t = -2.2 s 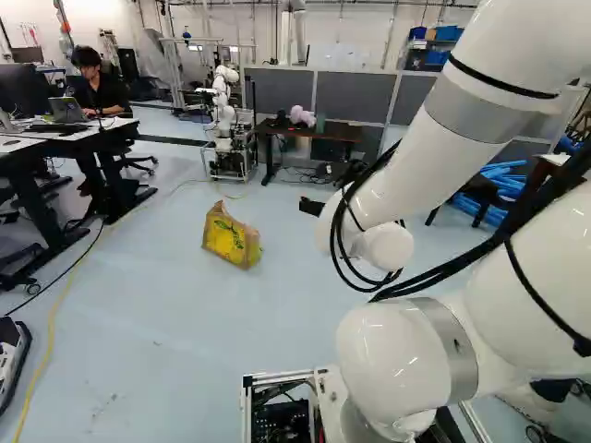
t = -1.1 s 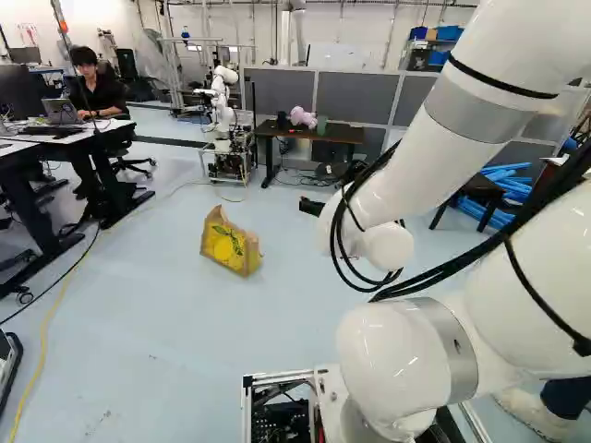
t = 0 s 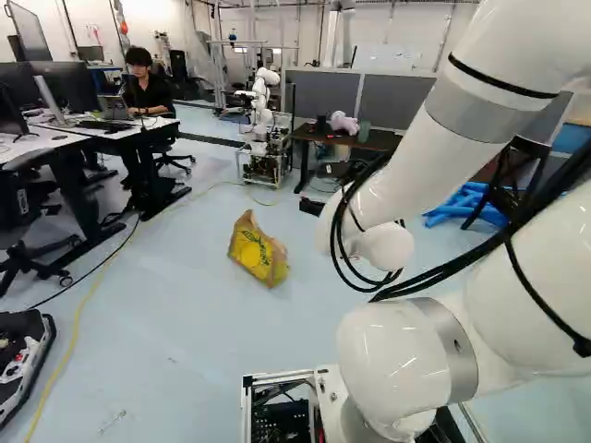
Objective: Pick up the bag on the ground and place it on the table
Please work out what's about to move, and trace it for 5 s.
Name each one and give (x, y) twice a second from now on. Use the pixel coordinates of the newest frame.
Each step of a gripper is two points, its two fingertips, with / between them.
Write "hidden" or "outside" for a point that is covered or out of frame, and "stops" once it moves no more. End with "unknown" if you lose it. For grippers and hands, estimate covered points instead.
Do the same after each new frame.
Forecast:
yellow lemon-print tote bag: (258, 251) (271, 257) (278, 268) (280, 280) (282, 291) (284, 301) (284, 305) stops
robot's right gripper: (306, 199)/(346, 197) (306, 199)/(346, 197) (306, 199)/(346, 197) (306, 199)/(346, 197) (306, 199)/(346, 197) (306, 199)/(346, 197) (304, 195)/(344, 194) (300, 195)/(337, 193) (292, 202)/(326, 199) (285, 213)/(317, 208) (281, 223)/(312, 217)

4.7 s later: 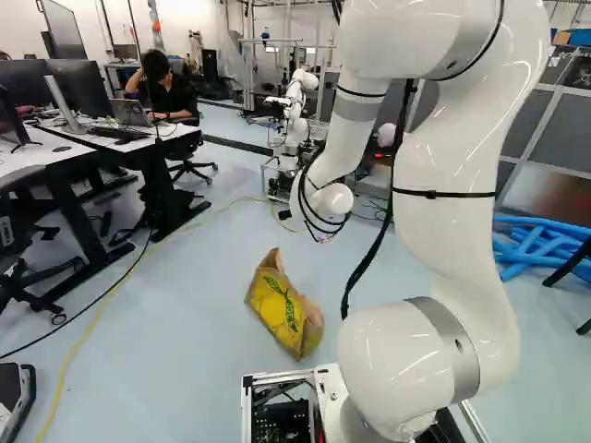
robot's right gripper: (283, 217)/(315, 212) (280, 226)/(310, 220) (276, 235)/(304, 229) (276, 249)/(303, 242) (277, 259)/(302, 246) (279, 268)/(301, 252) (280, 277)/(301, 261) (282, 287)/(302, 269) (282, 293)/(302, 276) (281, 298)/(301, 281) (279, 302)/(299, 286)

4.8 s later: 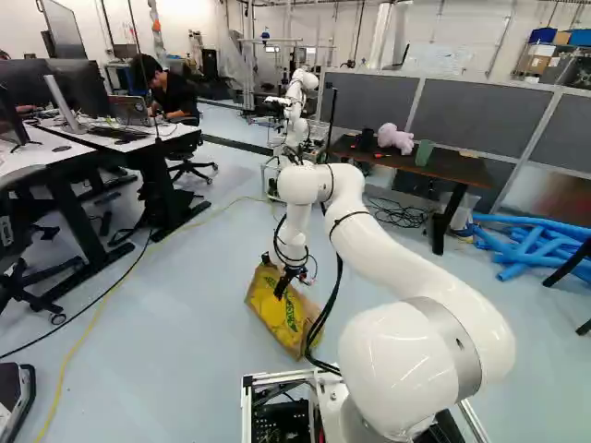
yellow lemon-print tote bag: (284, 308) (284, 309) (284, 310) (285, 310) (287, 306) (289, 305) (290, 303) (290, 302) (294, 301) (296, 299) (298, 296)
robot's right gripper: (280, 301)/(300, 284) (279, 304)/(299, 288) (282, 304)/(295, 293) (288, 300)/(289, 299) (289, 296)/(289, 295) (289, 293)/(290, 292) (290, 293)/(291, 292) (291, 288)/(292, 288) (294, 289)/(295, 289) (296, 285)/(297, 285) (298, 280)/(299, 280)

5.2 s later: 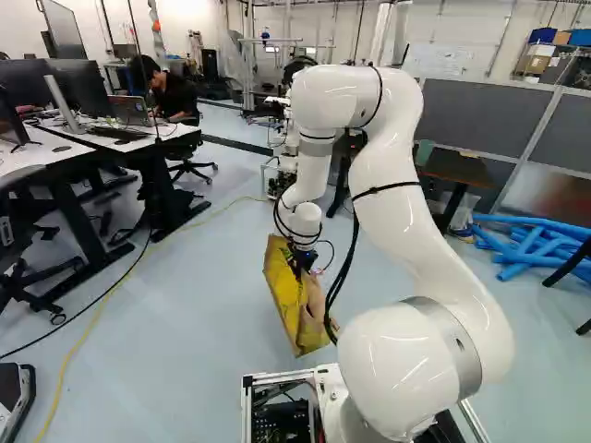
yellow lemon-print tote bag: (298, 295) (299, 293) (300, 290) (300, 284) (301, 278) (302, 272) (302, 265) (305, 259) (308, 252) (310, 245) (314, 235)
robot's right gripper: (299, 280)/(300, 280) (300, 279)/(302, 279) (300, 276)/(301, 276) (300, 269)/(301, 269) (301, 263)/(302, 263) (302, 258)/(303, 258) (302, 251)/(304, 250) (305, 244)/(307, 243) (309, 238)/(310, 238) (311, 230)/(312, 230) (314, 219)/(316, 219)

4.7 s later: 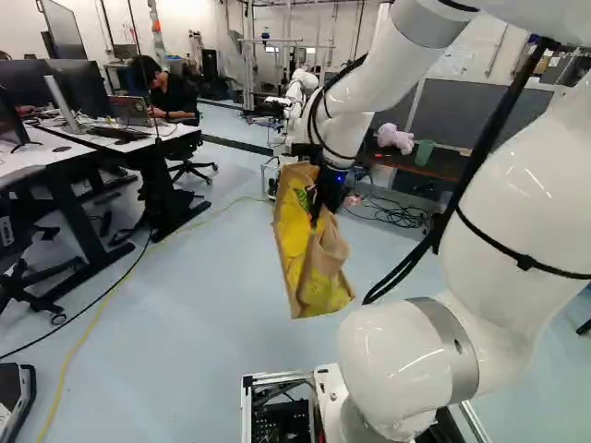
yellow lemon-print tote bag: (310, 241) (316, 232) (322, 226) (327, 221) (330, 214) (333, 202) (335, 194) stops
robot's right gripper: (312, 226)/(313, 226) (317, 216)/(318, 216) (321, 209)/(323, 209) (324, 203)/(325, 203) (326, 194)/(327, 194) (327, 181)/(328, 181) (327, 173)/(329, 172) stops

